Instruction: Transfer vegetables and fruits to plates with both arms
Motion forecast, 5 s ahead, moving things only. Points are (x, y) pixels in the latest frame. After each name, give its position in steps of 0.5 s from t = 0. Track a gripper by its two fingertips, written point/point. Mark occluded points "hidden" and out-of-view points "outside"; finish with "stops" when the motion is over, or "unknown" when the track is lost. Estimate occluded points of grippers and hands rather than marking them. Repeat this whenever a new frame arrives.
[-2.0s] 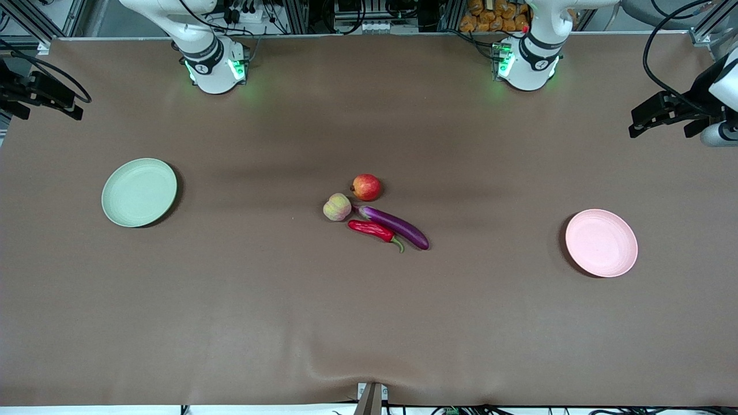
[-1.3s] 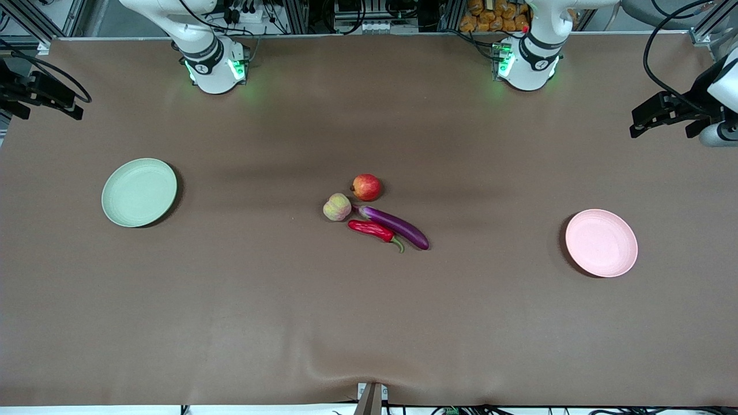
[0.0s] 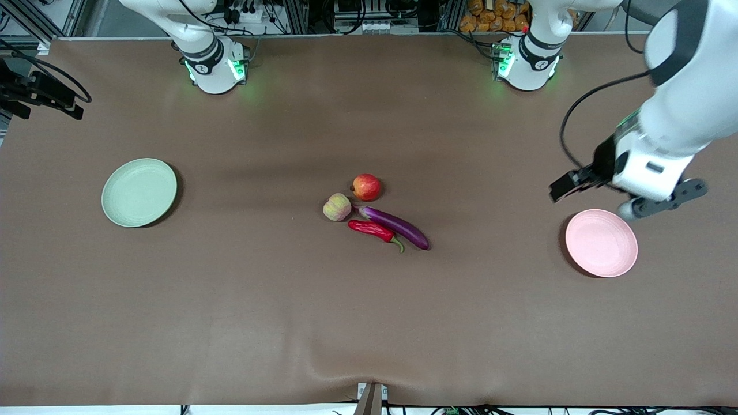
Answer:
purple eggplant: (394, 227) (394, 227) (394, 227) (394, 227) (394, 227) (394, 227) (394, 227) (391, 226) (426, 232) (488, 278) (541, 297)
robot's left gripper: (554, 198)/(593, 184) (499, 232)/(531, 211) (431, 256)/(458, 235) (408, 259)/(428, 236) (414, 250)/(429, 224) (418, 246)/(432, 220) (414, 243)/(422, 227) (418, 247)/(423, 235) (459, 253)/(463, 239) (532, 308)/(535, 294) (567, 328)/(575, 319)
robot's right gripper: (32, 115)/(80, 115) (32, 115)/(81, 115) (32, 115)/(81, 115) (33, 115)/(82, 115) (33, 115)/(82, 115) (33, 115)/(82, 115) (26, 115)/(74, 116) (34, 127)/(80, 128) (78, 136)/(120, 135) (170, 175)/(206, 181) (277, 196)/(308, 211)

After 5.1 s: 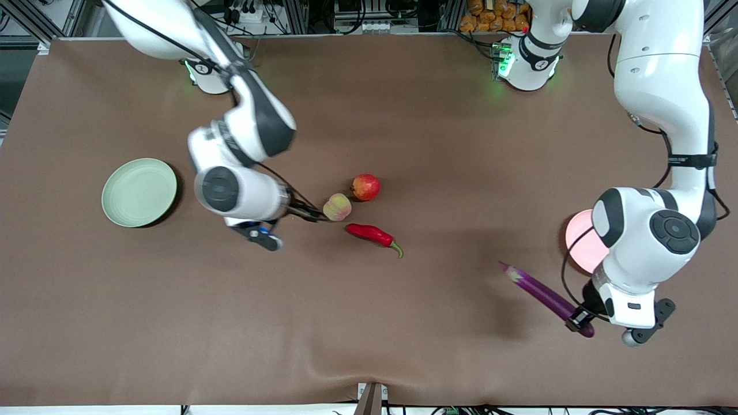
purple eggplant: (548, 299) (596, 292) (607, 269) (609, 251) (612, 243) hidden (612, 243) stops
yellow-green peach: (337, 207) (337, 207) (314, 203) (276, 196) (186, 183) (118, 181) (117, 185) (119, 189) (116, 202) (116, 206) hidden
robot's left gripper: (573, 329)/(582, 320) (614, 323)/(627, 317) (625, 291)/(641, 288) (610, 272)/(627, 269) (605, 281)/(643, 275) (573, 293)/(607, 278) (502, 279)/(529, 257) (442, 259)/(464, 233) (386, 242)/(402, 216) (375, 249)/(389, 225) (373, 250)/(383, 233)
robot's right gripper: (286, 197)/(316, 213) (324, 197)/(350, 214) (323, 202)/(344, 218) (306, 198)/(323, 212) (166, 187)/(191, 195) (107, 187)/(130, 188) (112, 190)/(131, 189) (103, 190)/(123, 187) (93, 194)/(119, 188) (119, 194)/(149, 198) (165, 186)/(195, 199)

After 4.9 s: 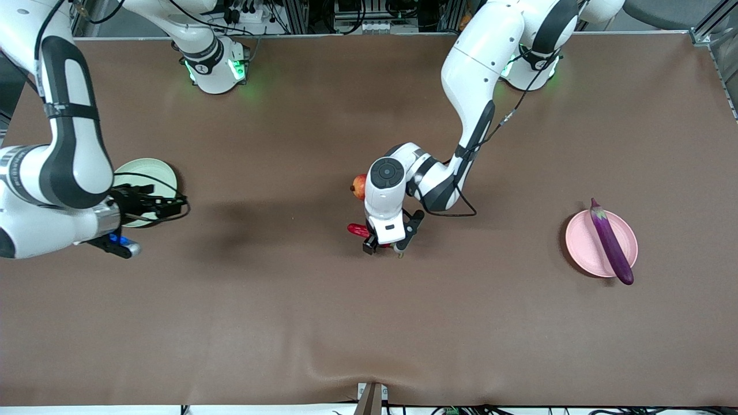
red chili pepper: (374, 235) (374, 246) (425, 255) (497, 244) (564, 230) (601, 220) (600, 226) (593, 233) stops
red pomegranate: (366, 187) (366, 187) (366, 187) (366, 187) (367, 187) (365, 186) (362, 188) (319, 194) (216, 196) (155, 194) (149, 195)
robot's left gripper: (372, 250)/(384, 230) (378, 252)/(382, 243) (439, 262)/(441, 251) (507, 251)/(511, 239) (584, 242)/(592, 232) (606, 228)/(617, 222) (605, 240)/(615, 237) (597, 246)/(607, 244) (591, 253)/(617, 246) (588, 262)/(622, 253) (593, 234)/(634, 227)
robot's right gripper: (155, 188)/(185, 199) (201, 178)/(230, 194) (277, 172)/(304, 193) (350, 173)/(371, 195) (363, 173)/(382, 195) (357, 172)/(375, 193) (355, 176)/(372, 196) (318, 184)/(339, 203) (192, 193)/(222, 203) (138, 195)/(165, 198) (131, 192)/(156, 192)

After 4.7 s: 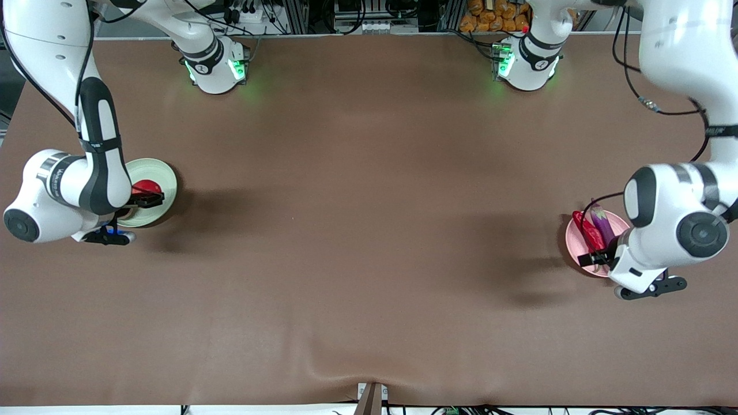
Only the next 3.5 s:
robot's left gripper: (586, 260)/(622, 252) (595, 218)/(636, 212) (613, 171)/(660, 170) (650, 151)/(700, 148) (635, 145)/(686, 145) (614, 135)/(664, 138) (614, 144)/(663, 144) (618, 145)/(667, 144)
robot's right gripper: (135, 194)/(161, 195) (132, 191)/(158, 191) (122, 199)/(150, 197) (98, 229)/(134, 216) (68, 183)/(111, 175) (48, 115)/(99, 110) (32, 115)/(83, 112) (31, 122)/(81, 120)

